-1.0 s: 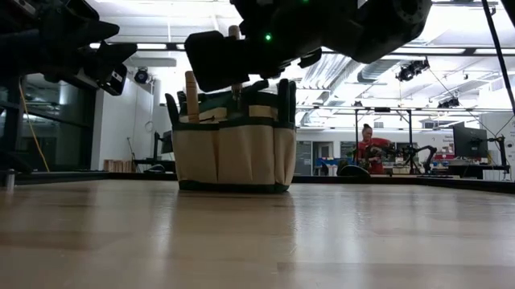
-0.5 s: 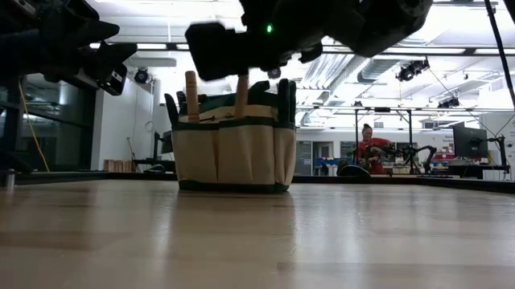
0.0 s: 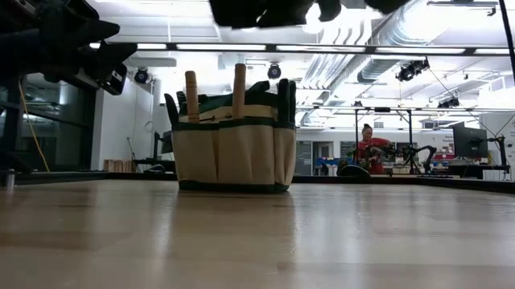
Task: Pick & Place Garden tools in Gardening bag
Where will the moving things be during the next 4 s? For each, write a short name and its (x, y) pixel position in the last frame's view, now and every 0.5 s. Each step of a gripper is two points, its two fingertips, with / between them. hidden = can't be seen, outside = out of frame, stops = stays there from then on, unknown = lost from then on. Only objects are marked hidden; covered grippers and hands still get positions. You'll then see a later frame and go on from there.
robot's left gripper: (135, 52)/(119, 36) (134, 56)/(120, 41) (141, 72)/(131, 60) (133, 68)/(124, 57) (132, 73)/(123, 65) (129, 71)/(119, 61) (127, 66)/(115, 57) (122, 66)/(108, 58) (123, 67)/(109, 59)
robot's right gripper: (232, 30)/(256, 29) (288, 11)/(303, 19) (341, 14)/(341, 29) (386, 36)/(378, 52) (387, 52)/(379, 66) (396, 61)/(389, 73) (404, 75)/(396, 87) (413, 74)/(402, 87) (413, 74)/(402, 87)

